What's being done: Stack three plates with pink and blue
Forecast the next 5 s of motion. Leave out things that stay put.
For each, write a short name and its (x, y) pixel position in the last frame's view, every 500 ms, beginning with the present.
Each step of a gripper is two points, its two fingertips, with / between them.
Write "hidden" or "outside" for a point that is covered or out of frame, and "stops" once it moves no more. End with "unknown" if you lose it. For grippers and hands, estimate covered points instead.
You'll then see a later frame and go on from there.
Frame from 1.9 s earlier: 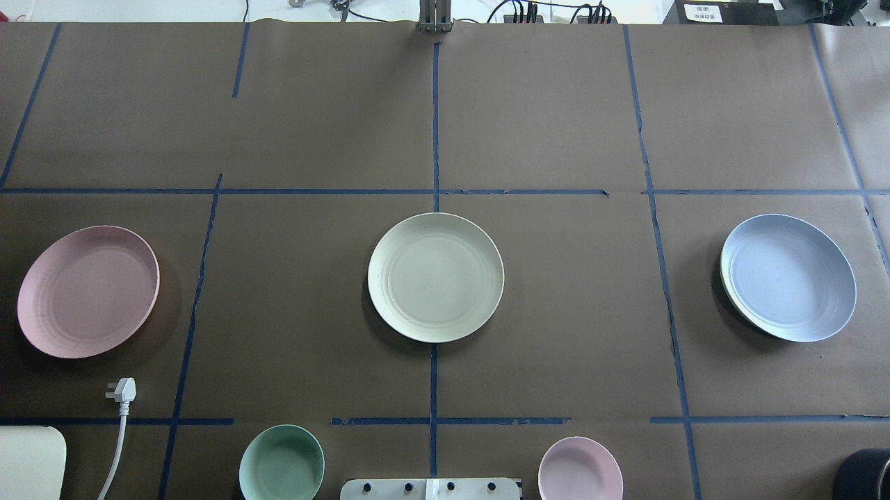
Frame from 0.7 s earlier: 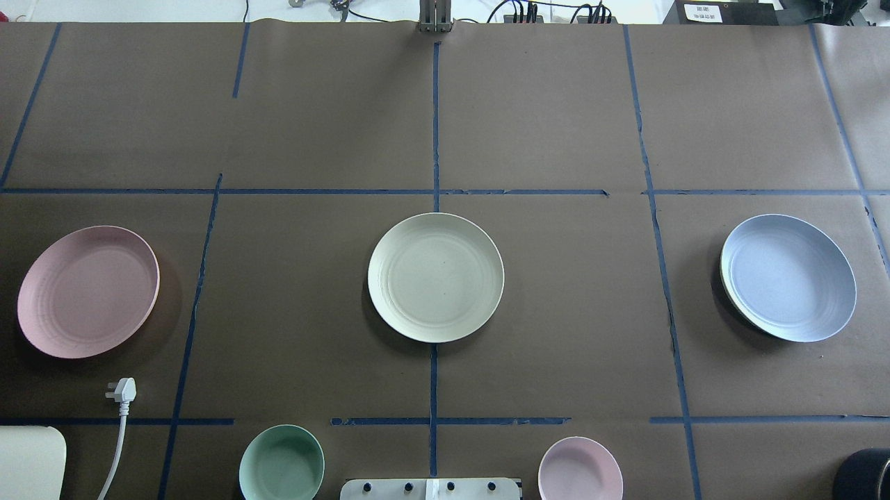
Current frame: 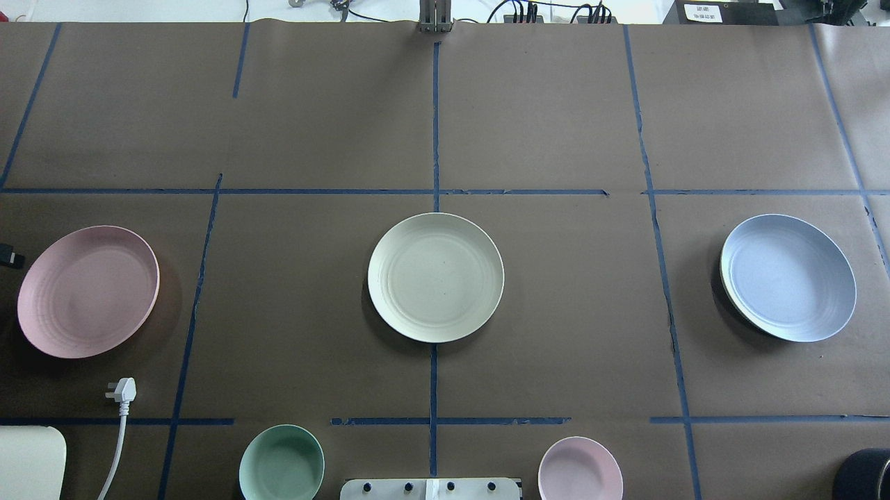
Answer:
pink plate: (89, 292) (89, 292) (100, 288) (142, 267) (271, 231) (386, 251) (433, 273) stops
robot's left gripper: outside/(26, 264) (18, 282)/(61, 280) (45, 284)/(52, 284) (84, 275)/(86, 275) (208, 234)/(210, 234) (333, 261)/(335, 260) (373, 282)/(377, 281) (332, 269)/(369, 261) (143, 215)/(193, 223) outside outside

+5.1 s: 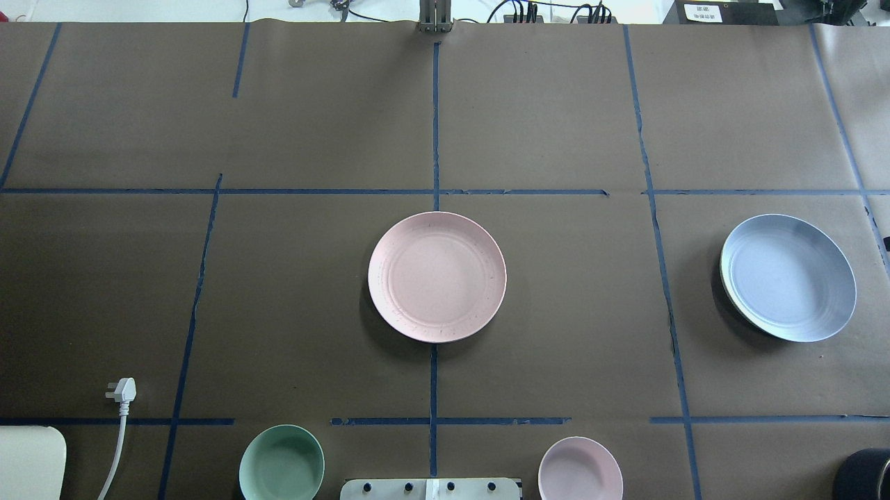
blue plate: (788, 278) (788, 278) (785, 280) (765, 279) (691, 248) (577, 219) (471, 241) (441, 266) (438, 274) stops
robot's right gripper: (879, 244)/outside (828, 277)/(870, 280) (813, 286)/(837, 287) (807, 283)/(814, 284) (759, 249)/(762, 249) (624, 221)/(627, 223) (513, 251)/(517, 252) (475, 263)/(499, 271) (504, 230)/(552, 244) (607, 198)/(657, 199) (815, 208)/(862, 198)

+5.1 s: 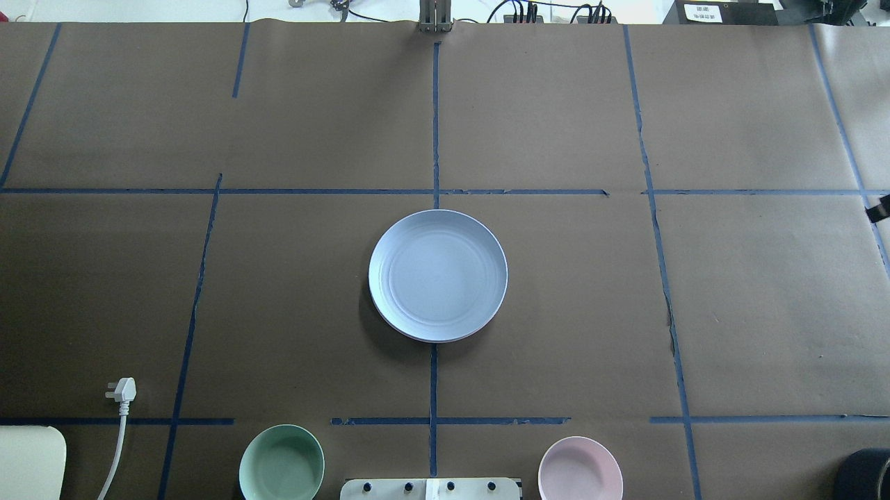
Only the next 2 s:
robot's right gripper: (863, 218)/outside outside stops

